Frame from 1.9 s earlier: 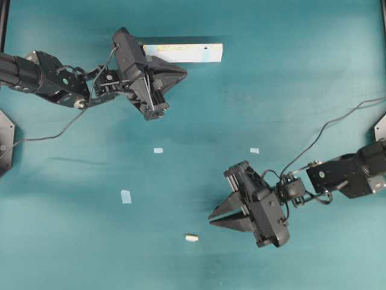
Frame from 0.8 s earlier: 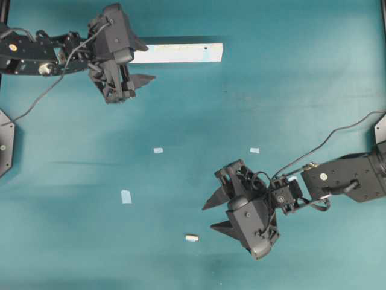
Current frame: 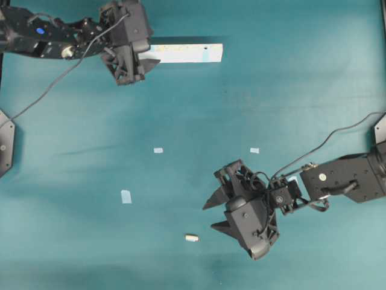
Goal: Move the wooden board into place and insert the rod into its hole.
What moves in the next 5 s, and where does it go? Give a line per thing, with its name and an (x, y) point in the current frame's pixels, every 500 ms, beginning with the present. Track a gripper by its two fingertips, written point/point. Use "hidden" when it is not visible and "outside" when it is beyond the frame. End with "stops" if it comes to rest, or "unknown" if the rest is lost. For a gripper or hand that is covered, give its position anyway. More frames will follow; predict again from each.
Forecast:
white wooden board: (170, 53) (170, 53) (171, 52) (175, 58) (188, 94) (202, 129) (208, 132) (212, 137) (211, 140) stops
robot's left gripper: (149, 28)/(158, 65) (151, 33)/(159, 68) (154, 49)/(157, 60) (161, 54)/(163, 65) (179, 96)/(181, 107) (185, 126)/(186, 137) (194, 129)/(196, 140) (194, 134)/(195, 145) (192, 136)/(194, 147) (191, 134)/(193, 150) (191, 134)/(193, 150)
robot's right gripper: (212, 235)/(201, 210) (210, 229)/(199, 203) stops

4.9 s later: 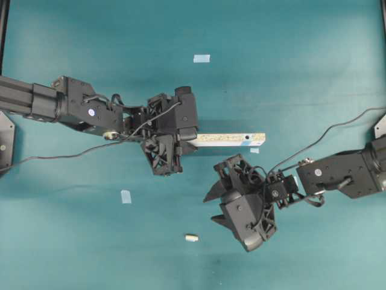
robot's left gripper: (191, 134)/(193, 150) (188, 133)/(190, 149) (184, 134)/(185, 149) (175, 132)/(177, 147) stops
robot's right gripper: (211, 227)/(201, 202) (211, 226)/(201, 201) (209, 227)/(199, 202) (197, 229)/(194, 201) (191, 234)/(192, 208) (178, 243)/(182, 217) (174, 245)/(179, 219) (173, 246)/(178, 221) (176, 243)/(179, 230) (175, 244)/(178, 231) (178, 238)/(179, 235)

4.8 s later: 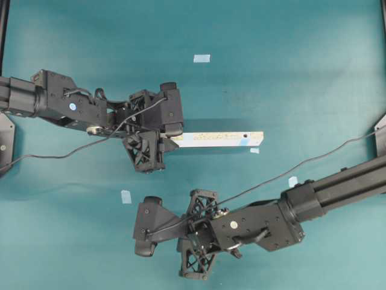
short wooden rod: hidden hidden hidden hidden hidden (225, 132) (229, 130) (236, 127) (240, 128) (241, 130) (243, 132)
robot's right gripper: (178, 238)/(179, 234) (175, 235)/(176, 231) (169, 201)/(170, 198) (187, 162)/(188, 158) (218, 140)/(218, 136) (223, 142)/(223, 138) (236, 124)/(235, 121) (242, 125)/(241, 121) (241, 132)/(240, 128) (242, 134)/(242, 131) (248, 136)/(248, 133)

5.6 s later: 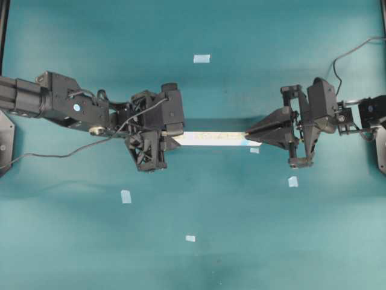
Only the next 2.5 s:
robot's left gripper: (174, 133)/(175, 144) (174, 133)/(175, 145) (174, 133)/(175, 145) (174, 133)/(175, 145) (173, 133)/(175, 145) (166, 125)/(170, 154)
robot's right gripper: (252, 139)/(252, 136) (252, 140)/(252, 137) (252, 144)/(251, 135) (251, 148)/(251, 131) (257, 148)/(258, 124) (257, 146)/(257, 122)

